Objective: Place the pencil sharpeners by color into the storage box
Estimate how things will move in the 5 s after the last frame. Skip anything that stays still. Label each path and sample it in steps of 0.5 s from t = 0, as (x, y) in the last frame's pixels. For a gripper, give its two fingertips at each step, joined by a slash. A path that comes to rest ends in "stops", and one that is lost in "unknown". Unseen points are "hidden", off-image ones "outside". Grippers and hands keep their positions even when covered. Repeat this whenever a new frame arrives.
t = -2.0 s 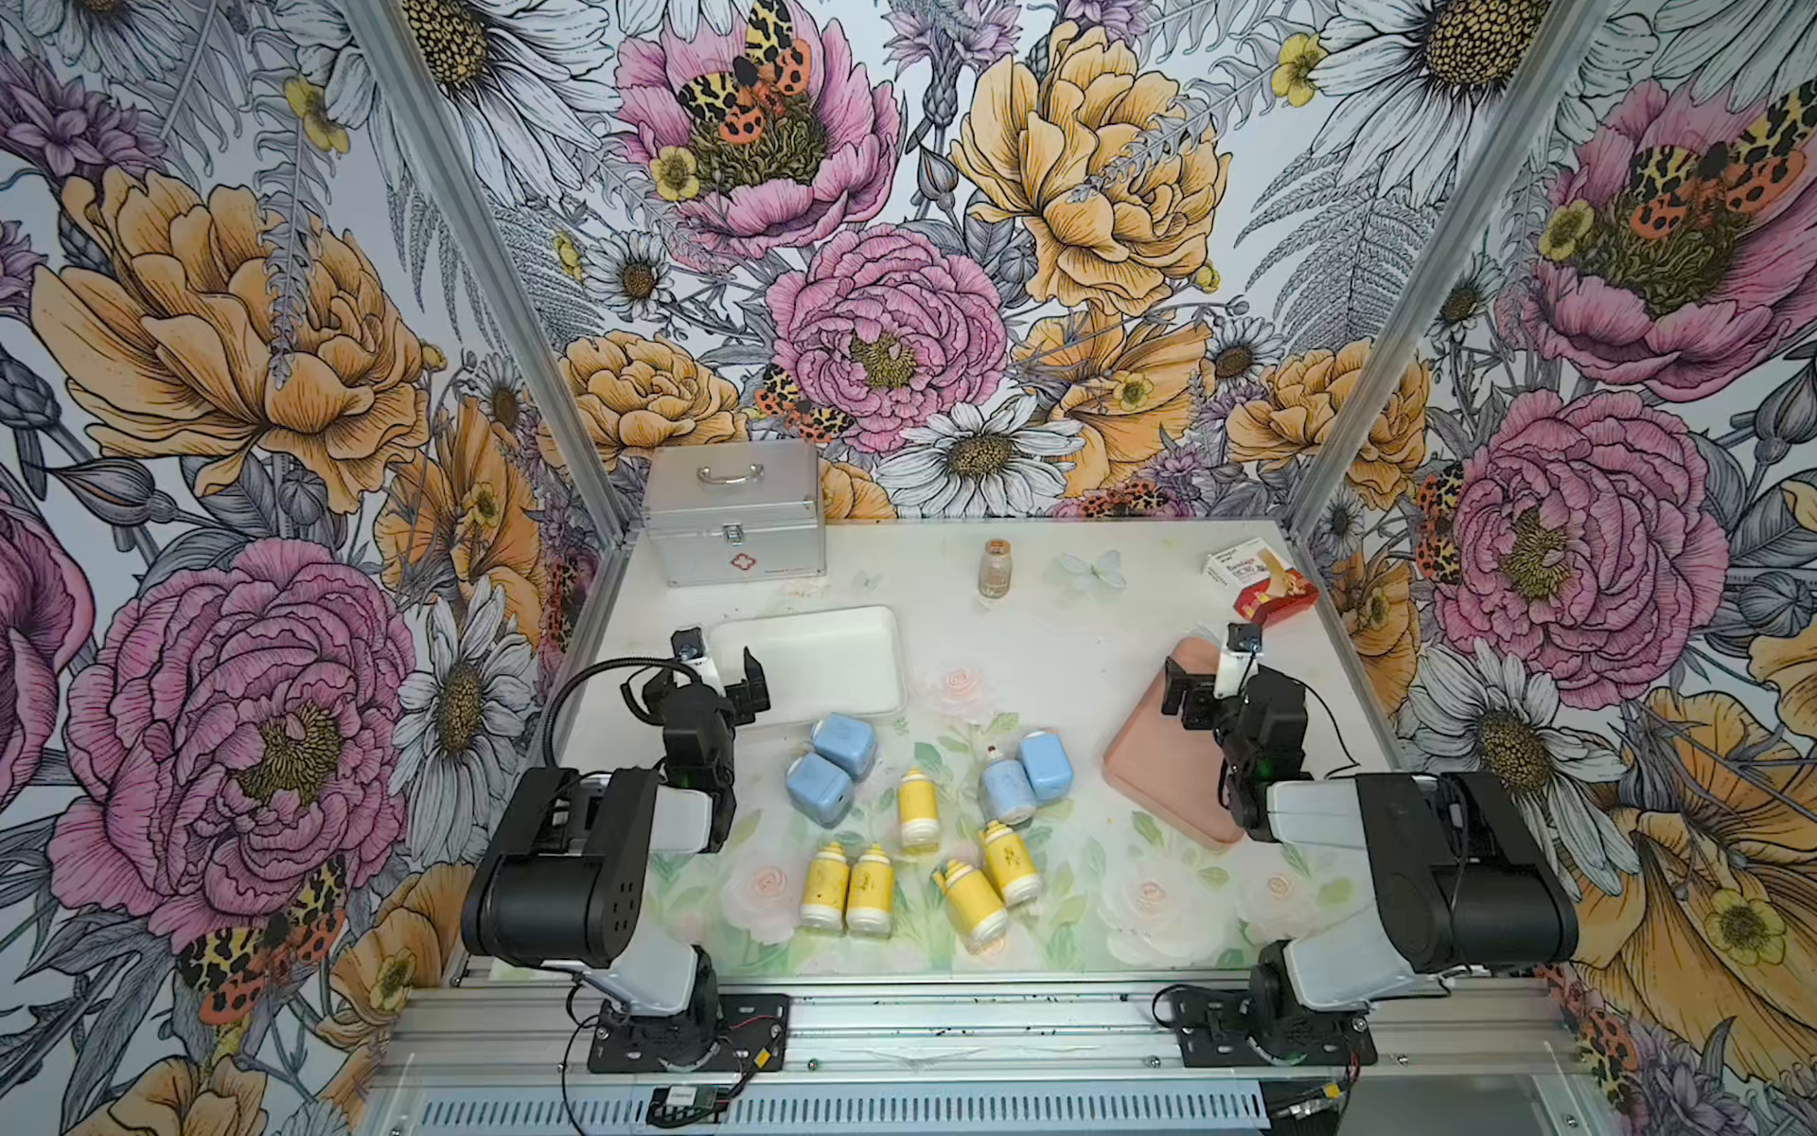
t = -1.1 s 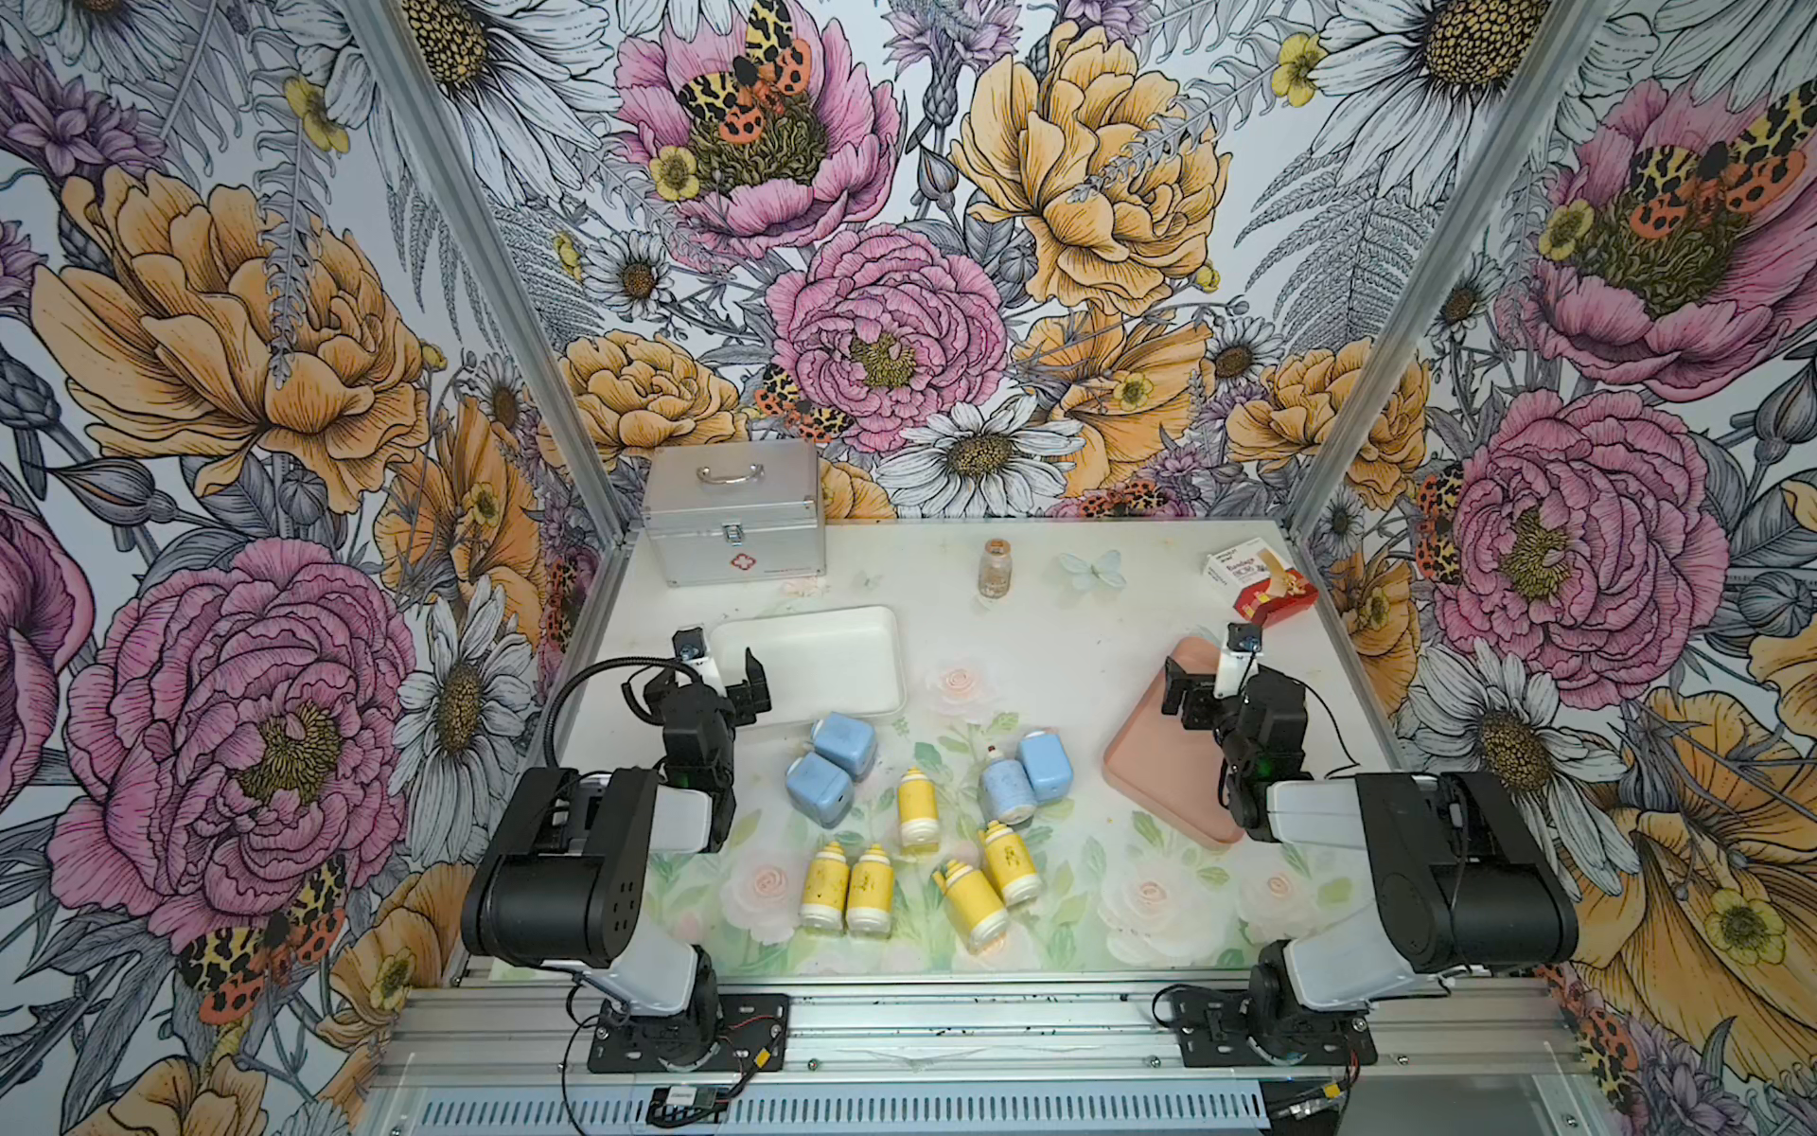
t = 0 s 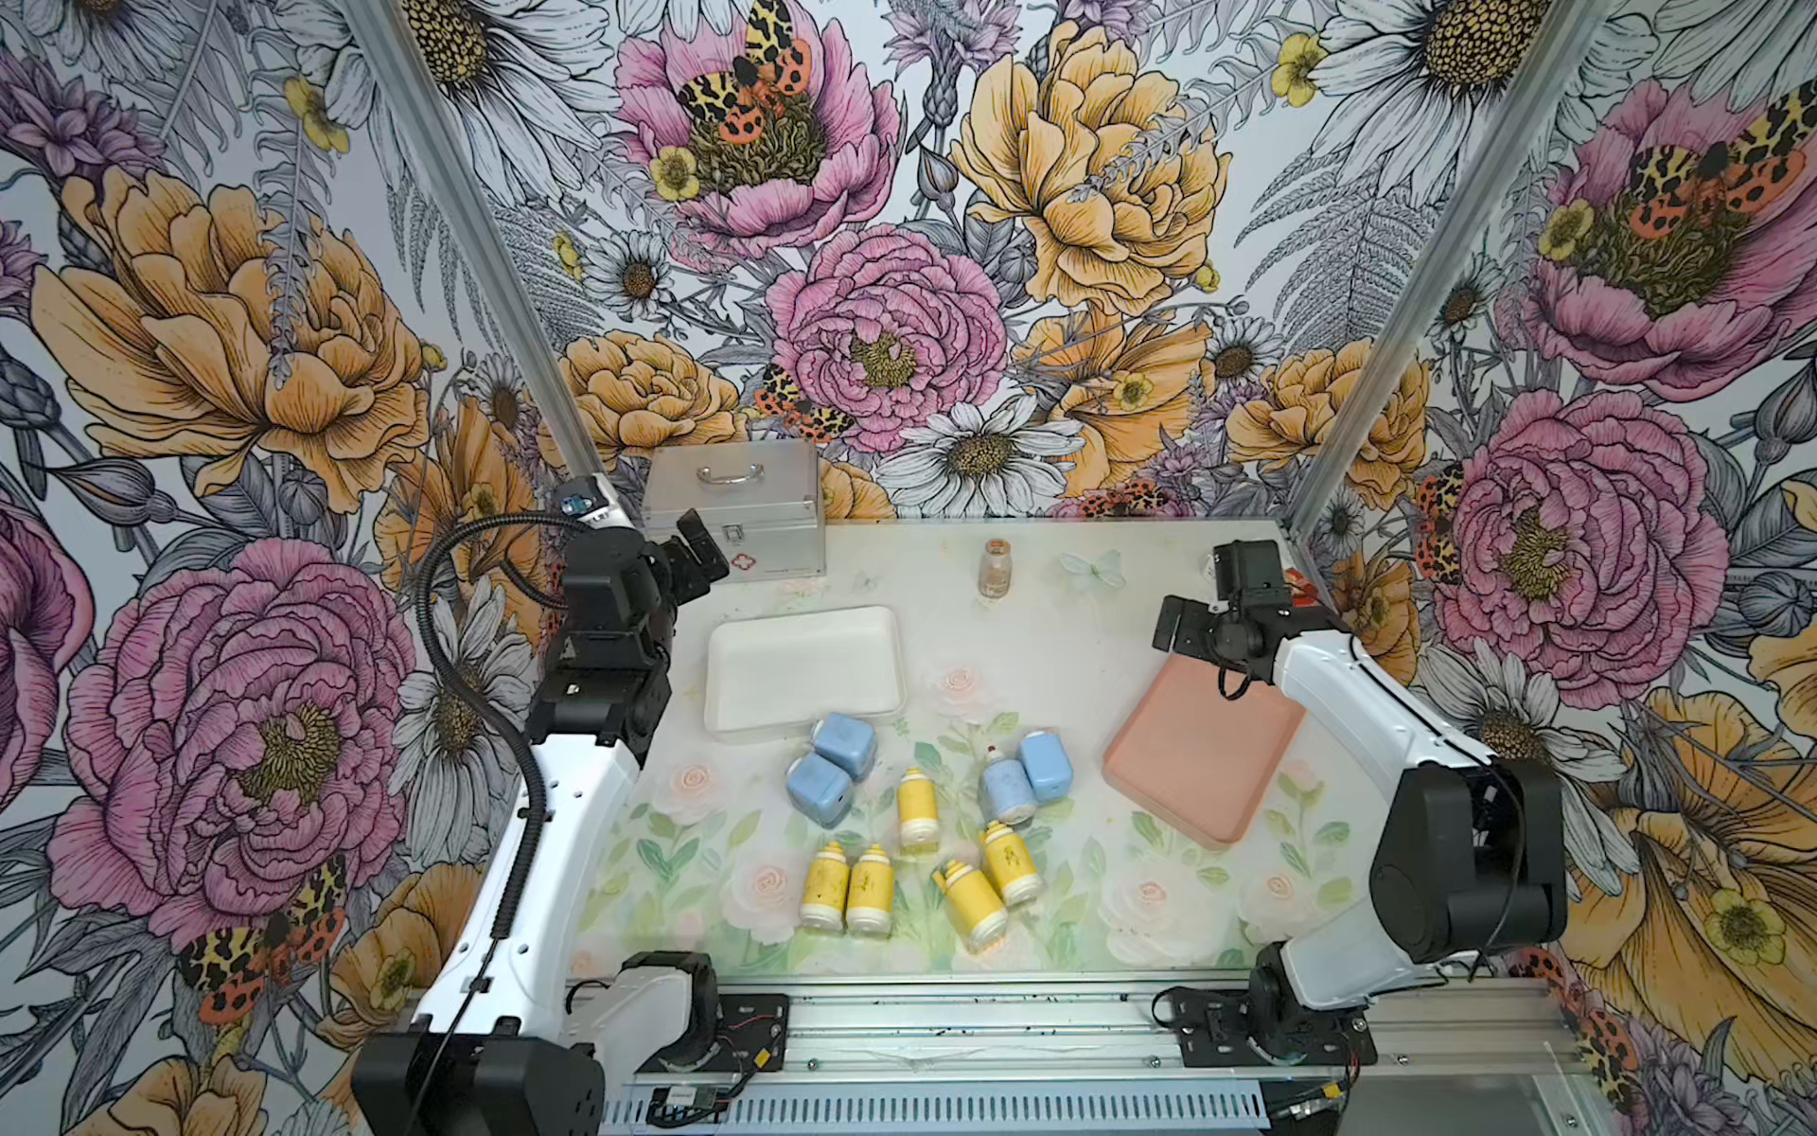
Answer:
pink tray: (1204, 744) (1204, 744) (1204, 744) (1206, 749) (1218, 772) (1230, 796) (1227, 791) (1215, 767) stops
robot's left gripper: (614, 551)/(695, 517) (707, 609)/(785, 592) (713, 609)/(792, 593) (713, 609)/(792, 594) (710, 610)/(789, 593) (712, 610)/(790, 593) (711, 610)/(790, 593) (713, 611)/(790, 593) (706, 611)/(783, 591) stops
robot's right gripper: (1163, 626)/(1232, 646) (1133, 686)/(1215, 686) (1127, 769)/(1205, 756) (1117, 781)/(1176, 769) (1121, 784)/(1134, 781) (1117, 775)/(1118, 775) (1106, 741)/(1106, 741) (1093, 723)/(1103, 722) (1082, 716)/(1107, 712) (1044, 737)/(1092, 723) (1027, 751)/(1076, 737)

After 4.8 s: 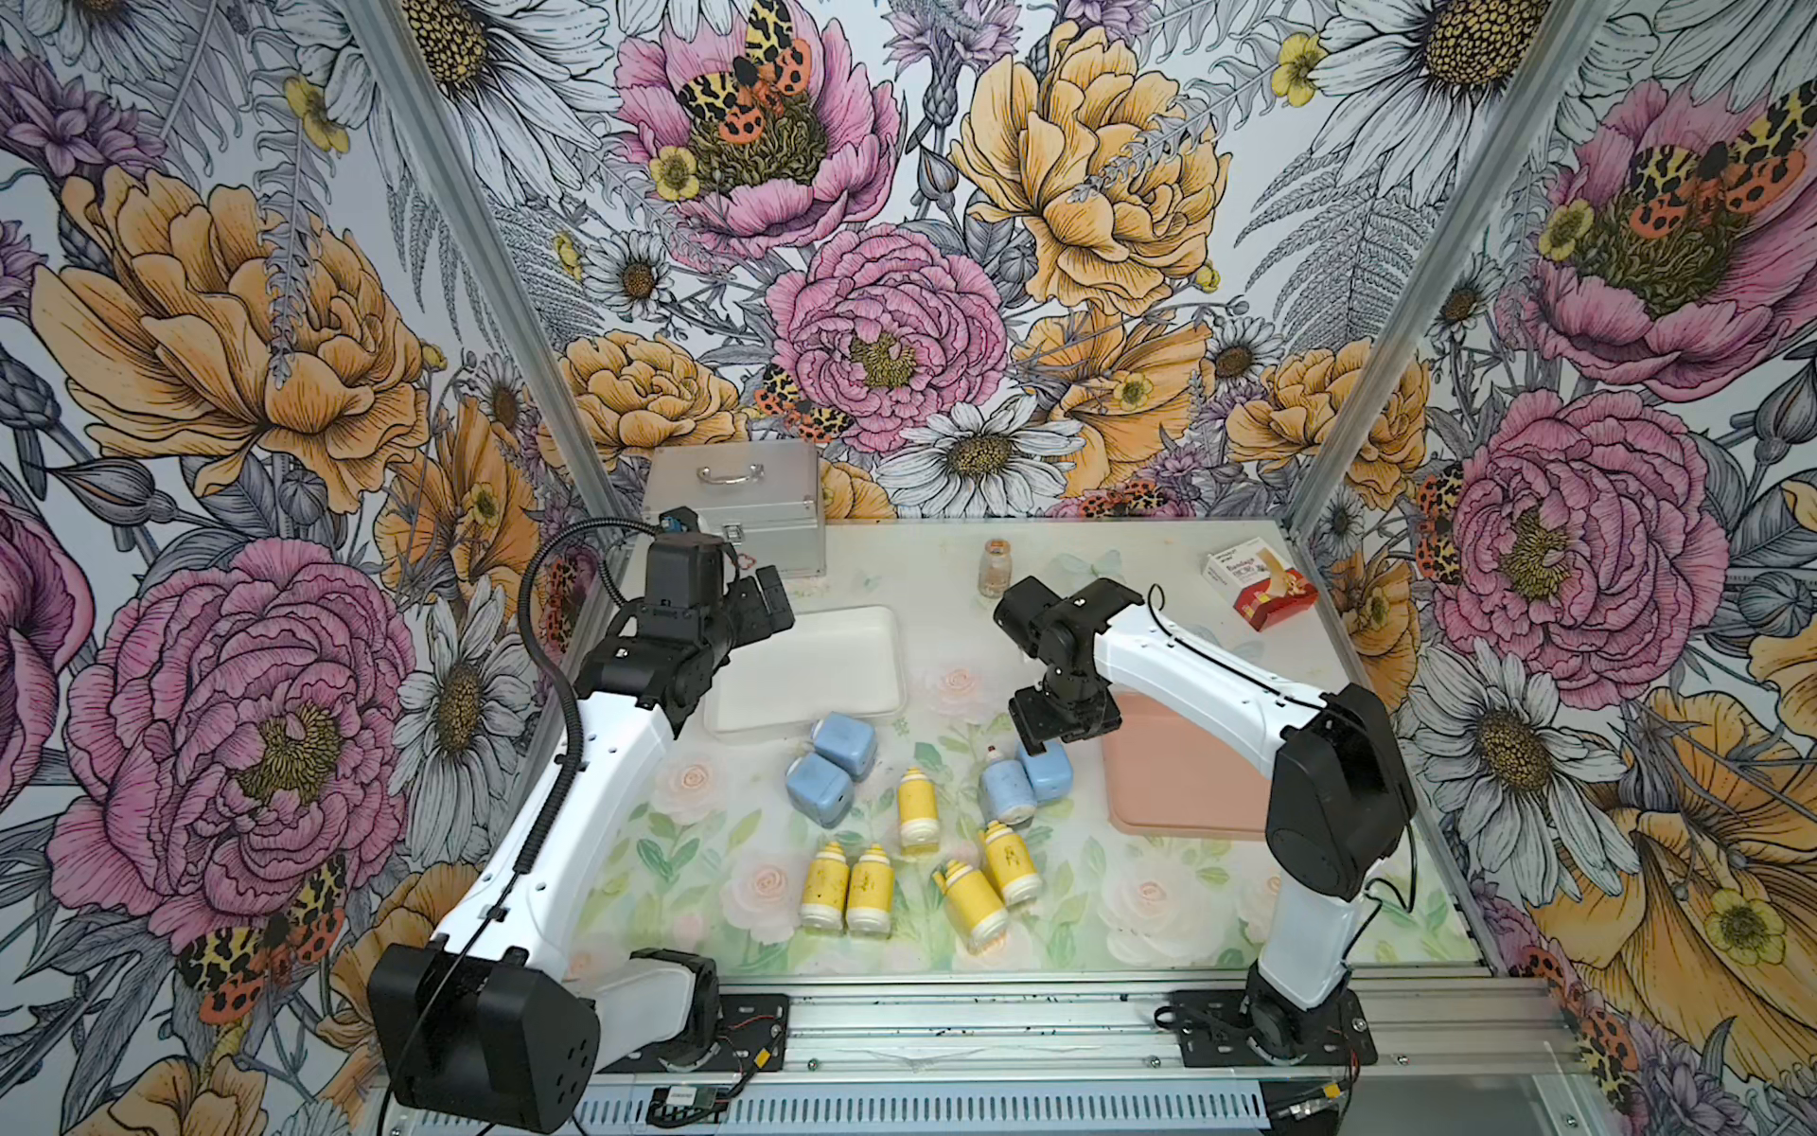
blue pencil sharpener: (1045, 764) (1045, 764) (1049, 768) (1050, 770) (1059, 747) (1116, 733) (1153, 761) (1144, 778) stops
robot's right gripper: (1033, 750)/(1082, 735) (1025, 760)/(1072, 746) (1024, 772)/(1068, 760) (1027, 773)/(1063, 763) (1040, 750)/(1078, 741) (1094, 731)/(1135, 723) (1129, 759)/(1171, 752) (1122, 778)/(1162, 772) (1116, 785)/(1156, 782) stops

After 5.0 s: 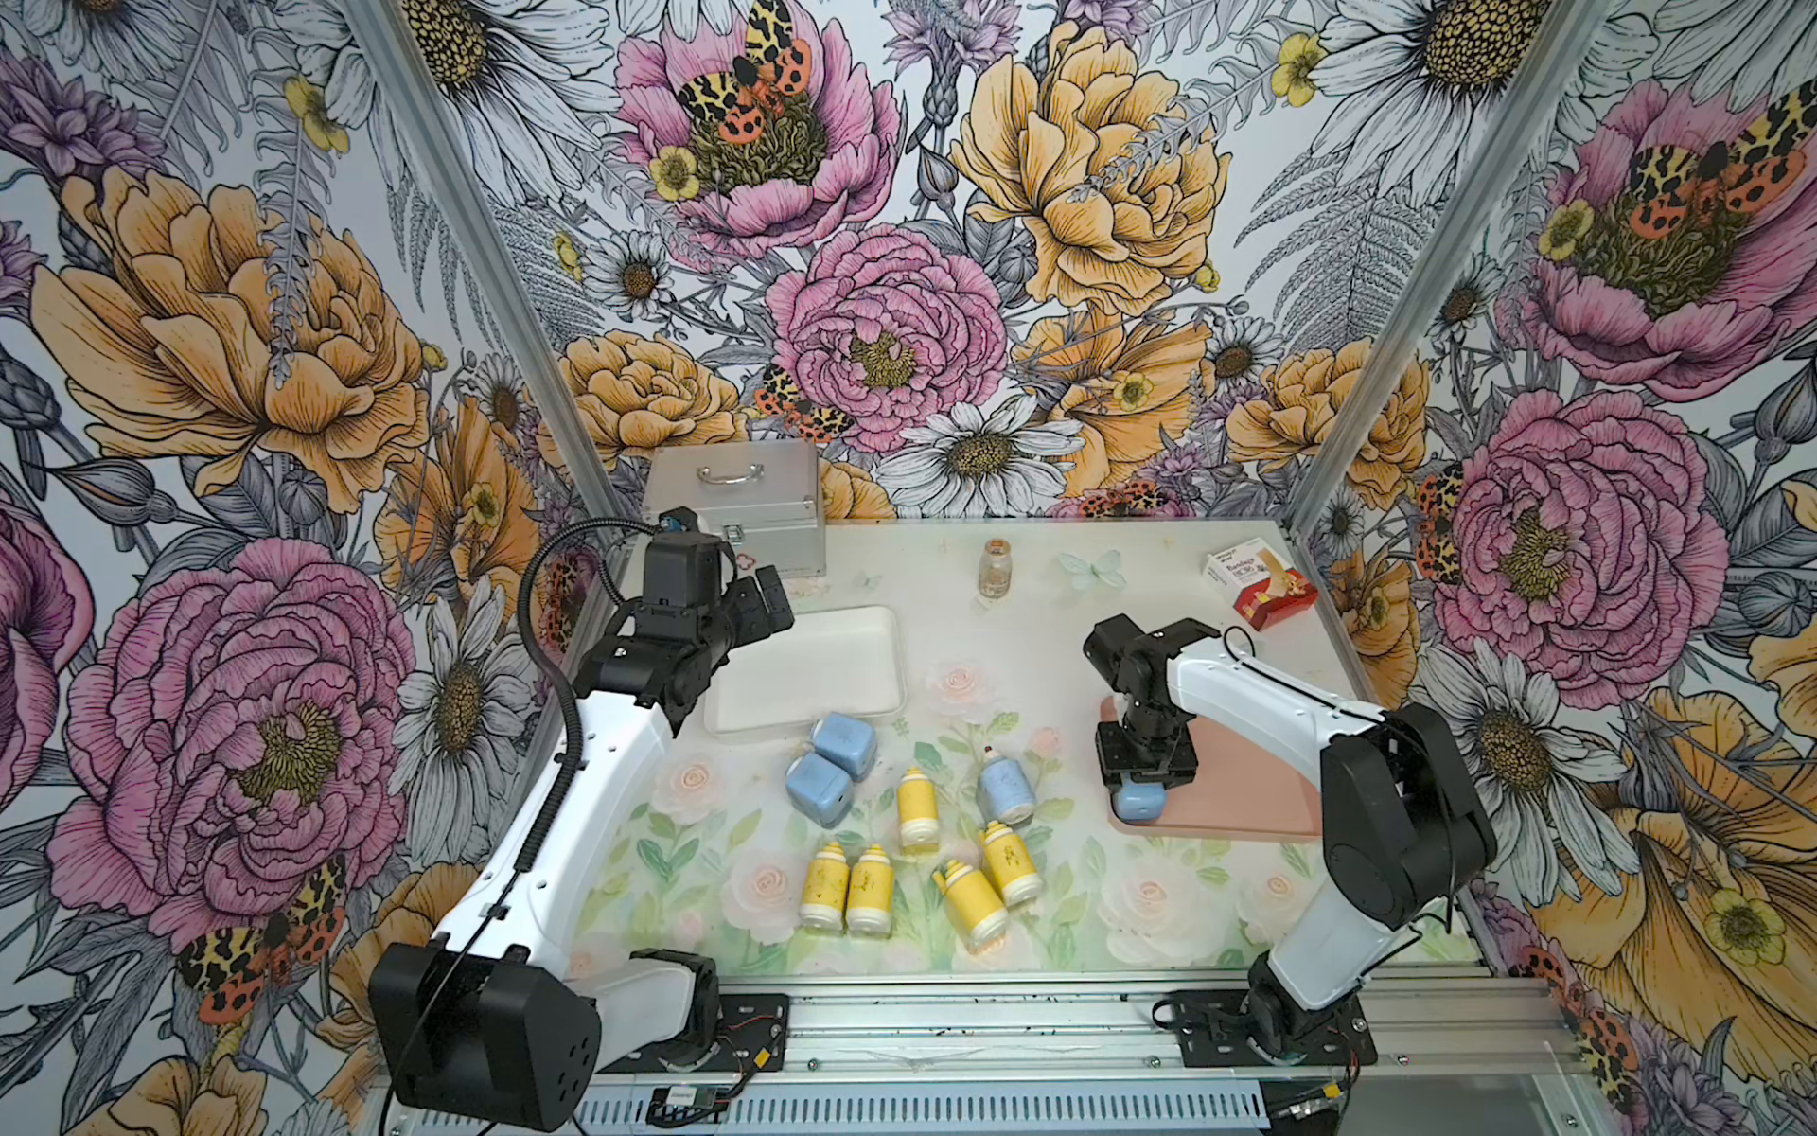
blue pencil sharpener: (1005, 787) (1005, 787) (1005, 787) (1005, 787) (1005, 787) (1005, 787) (1008, 786) (1013, 785) (1020, 778) (1062, 738) (1136, 724)
robot's right gripper: (1115, 789)/(1159, 787) (1115, 791)/(1163, 790) (1121, 770)/(1173, 769) (1049, 750)/(1099, 736) (997, 789)/(1042, 768) (982, 795)/(1025, 774) (981, 798)/(1021, 781) (985, 793)/(1023, 779) (1000, 779)/(1039, 767) (1029, 729)/(1070, 717) (1122, 703)/(1167, 694)

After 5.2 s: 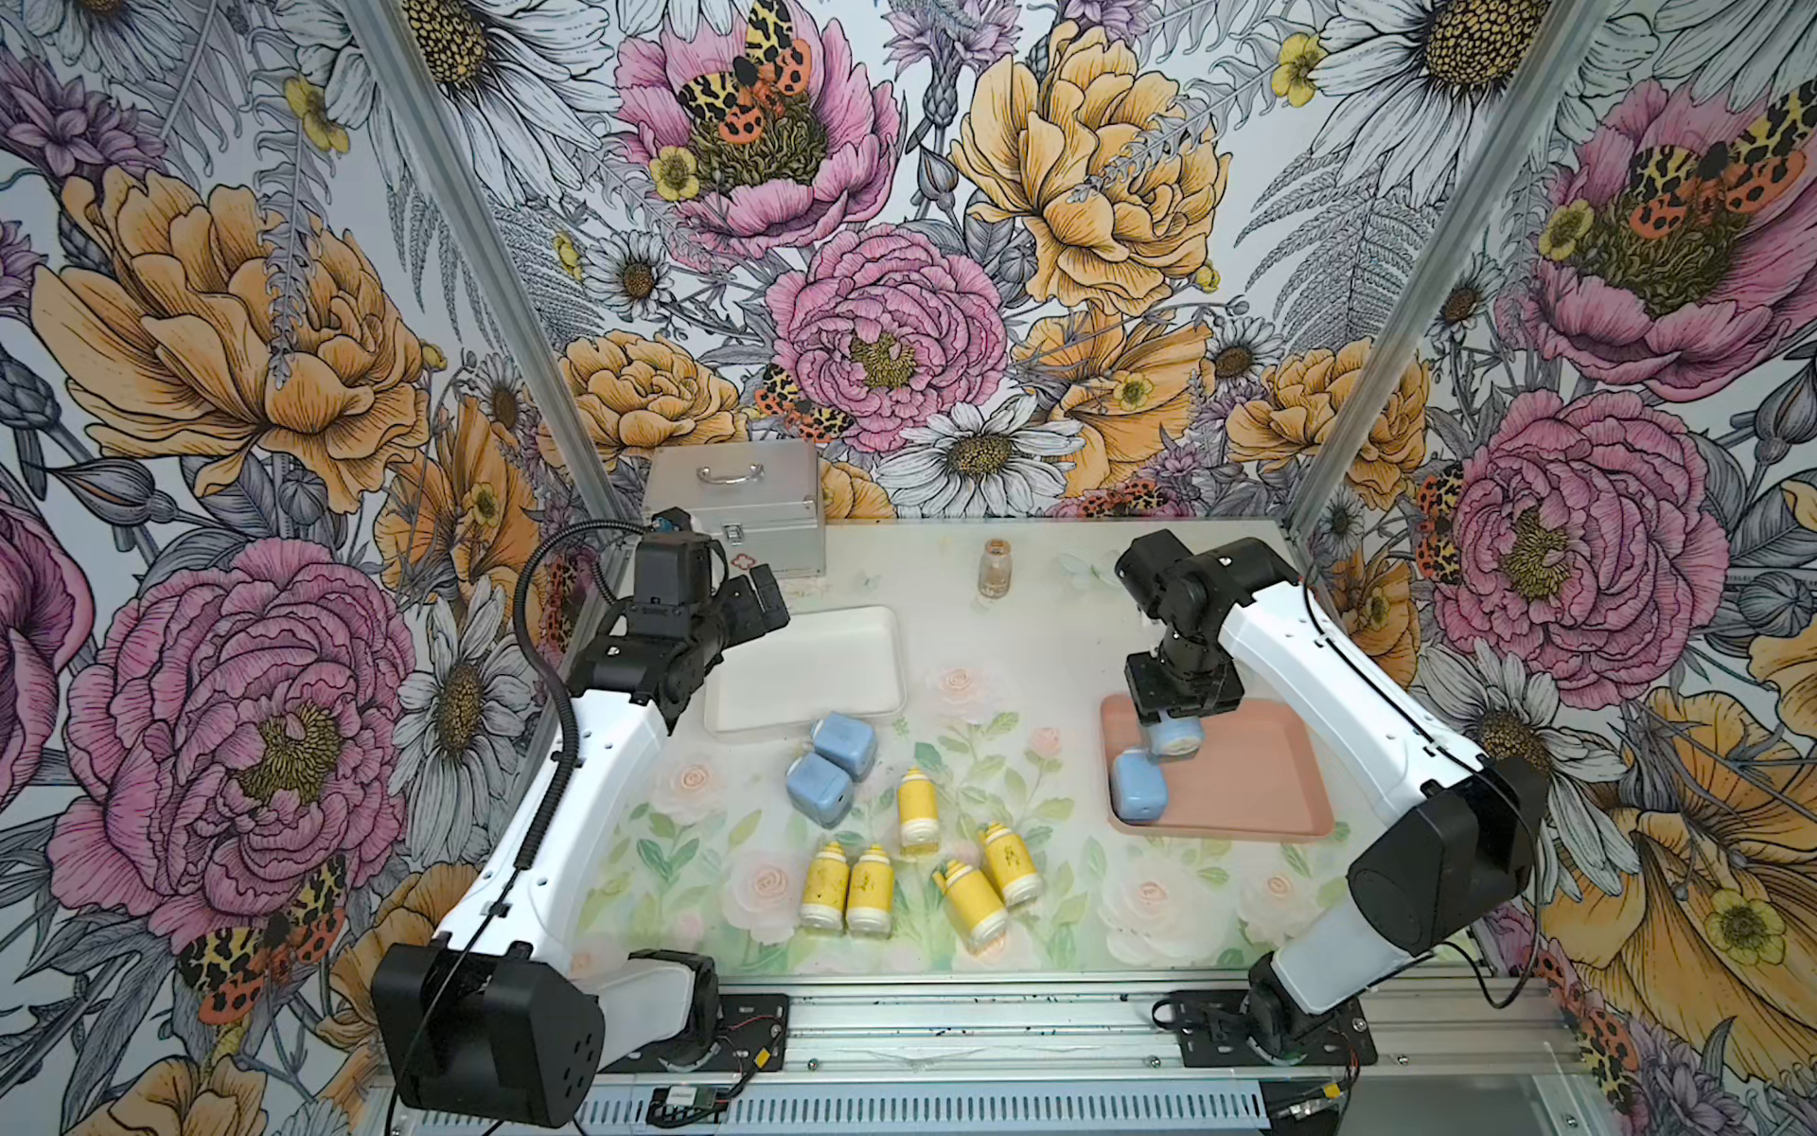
blue pencil sharpener: (1170, 727) (1178, 742) (1187, 757) (1195, 772) stops
robot's right gripper: (1146, 720)/(1192, 712) (1173, 737)/(1220, 733) (1179, 755)/(1225, 754) (1173, 766)/(1218, 767) (1173, 772)/(1217, 775) (1171, 775)/(1214, 778) (1170, 776)/(1214, 779) (1171, 776)/(1214, 780) (1170, 781)/(1217, 784) (1172, 779)/(1221, 784) (1173, 737)/(1224, 742)

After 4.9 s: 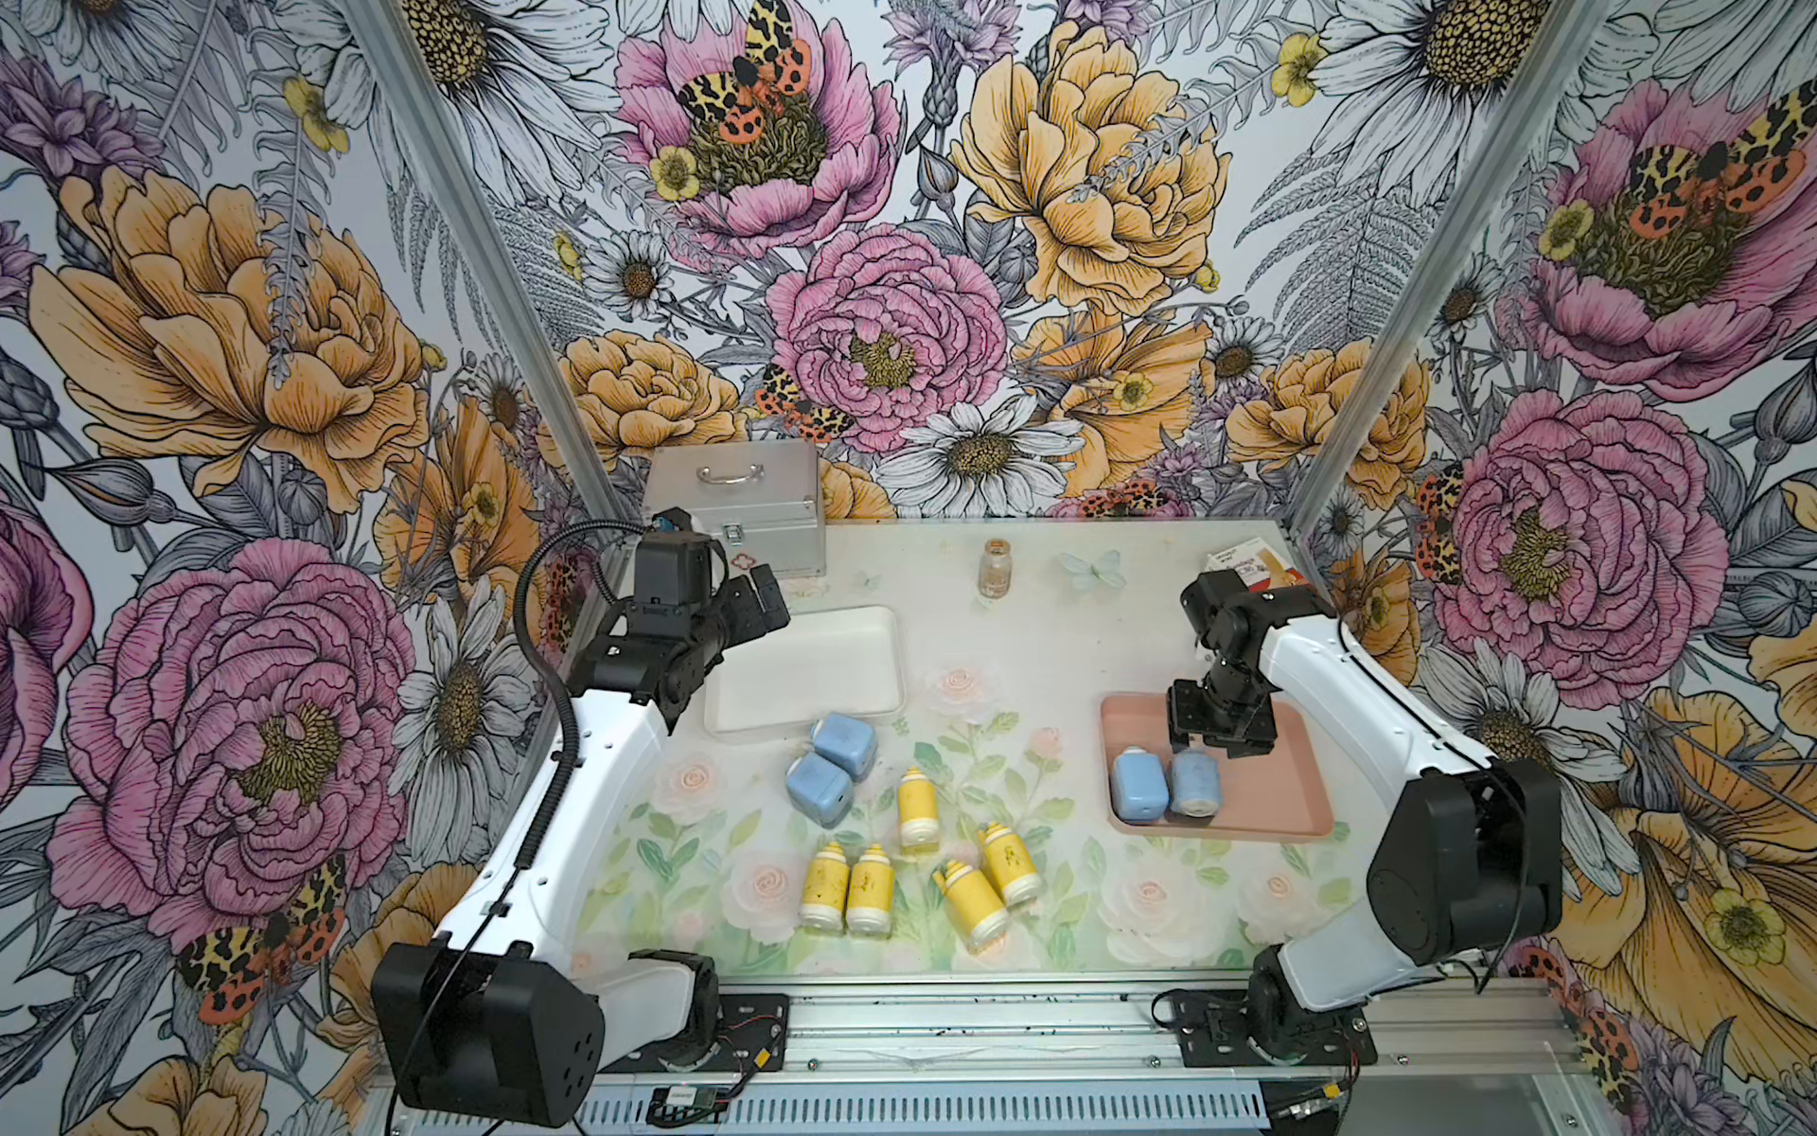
robot's left gripper: (700, 611)/(774, 586) (697, 611)/(771, 585) (665, 614)/(738, 581) (650, 618)/(723, 583) stops
robot's right gripper: (1176, 749)/(1226, 754) (1088, 694)/(1137, 688) (954, 696)/(998, 679) (908, 716)/(946, 695) (867, 741)/(900, 715) (844, 744)/(878, 713) (841, 756)/(875, 723) (839, 758)/(871, 727) (843, 758)/(869, 732) (853, 766)/(880, 739) (868, 772)/(894, 745)

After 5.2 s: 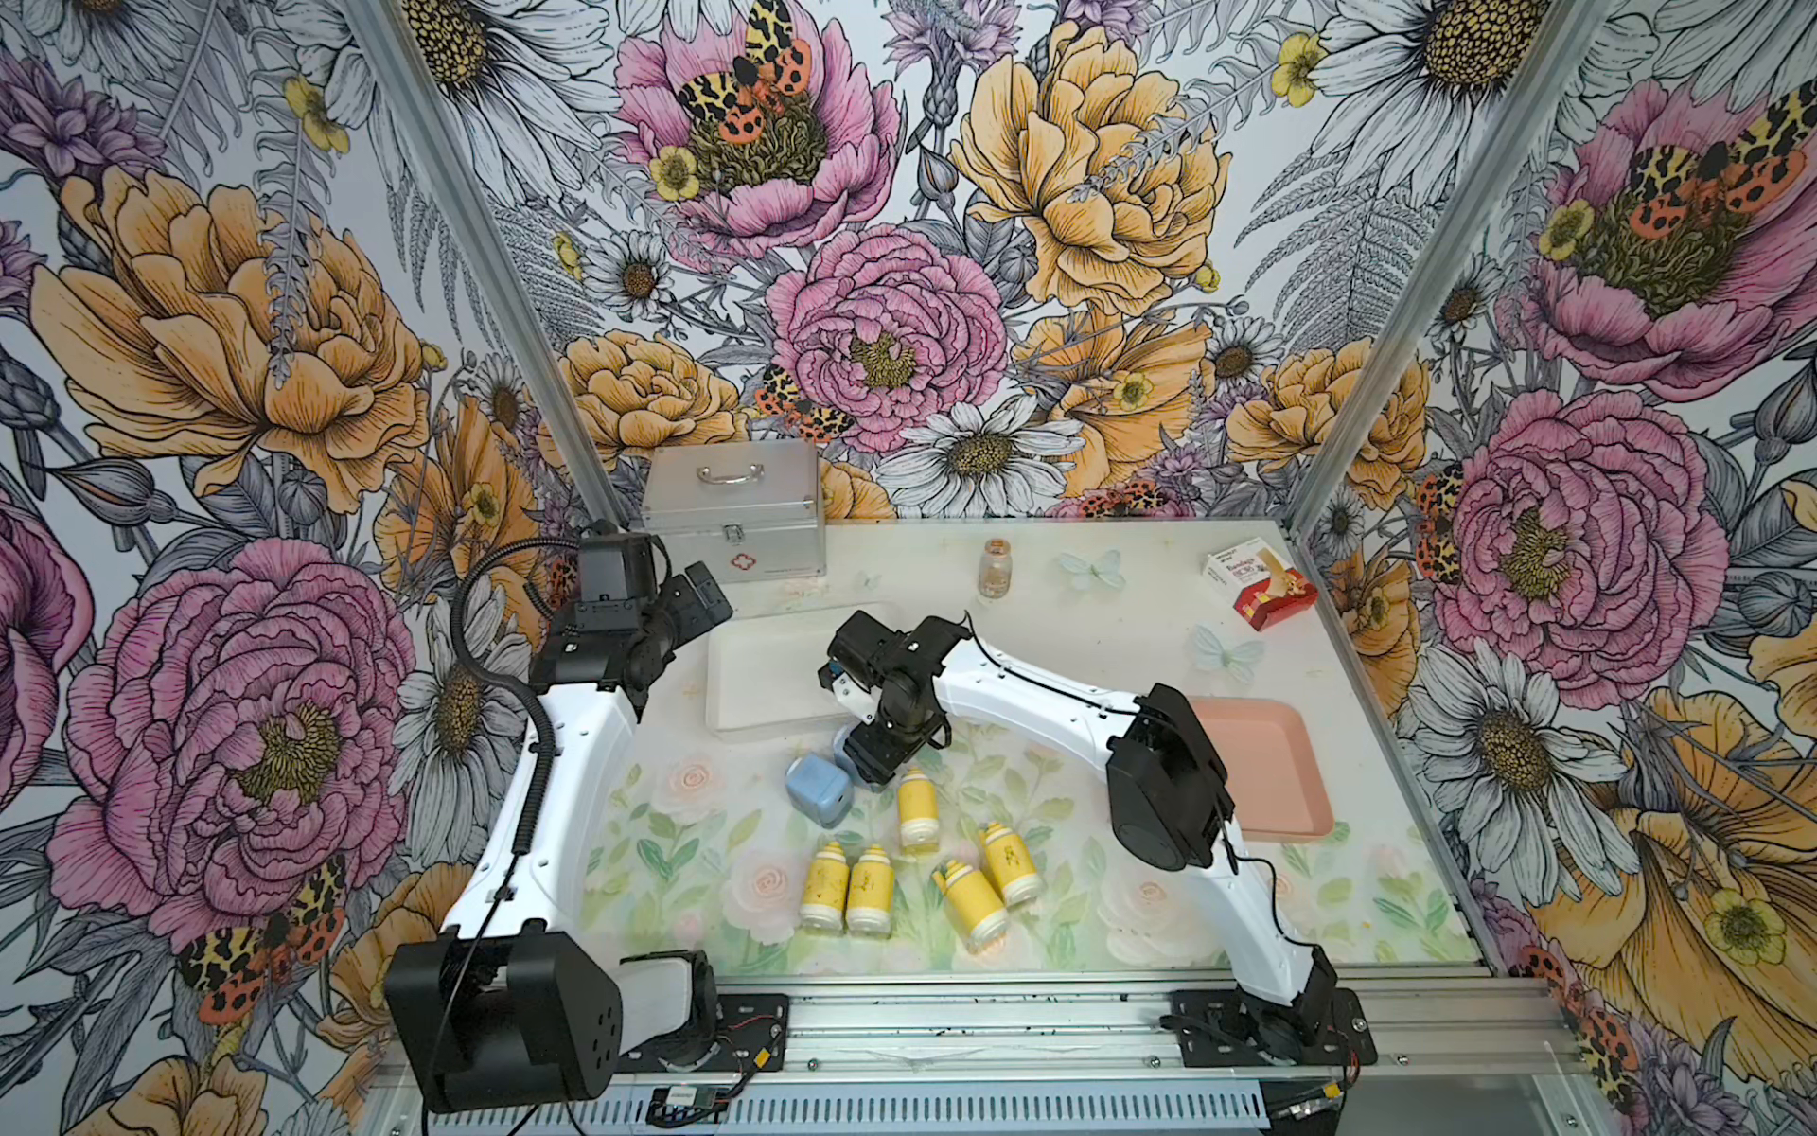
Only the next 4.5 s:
blue pencil sharpener: (866, 758) (866, 760) (866, 761) (875, 761) (889, 750) (966, 715) (1114, 700) (1211, 714) (1272, 748) (1272, 762)
robot's left gripper: (639, 626)/(710, 587) (638, 626)/(709, 587) (638, 626)/(709, 587) (638, 627)/(708, 588) (640, 628)/(710, 588) (641, 628)/(710, 588) (644, 628)/(713, 588) (646, 628)/(715, 588) (674, 624)/(744, 590) (716, 585)/(794, 562)
robot's right gripper: (867, 775)/(897, 745) (853, 765)/(886, 733) (852, 767)/(880, 740) (862, 767)/(889, 740) (875, 748)/(904, 721) (940, 706)/(974, 684) (1096, 696)/(1137, 685) (1191, 700)/(1238, 696) (1250, 729)/(1300, 733) (1247, 744)/(1295, 748)

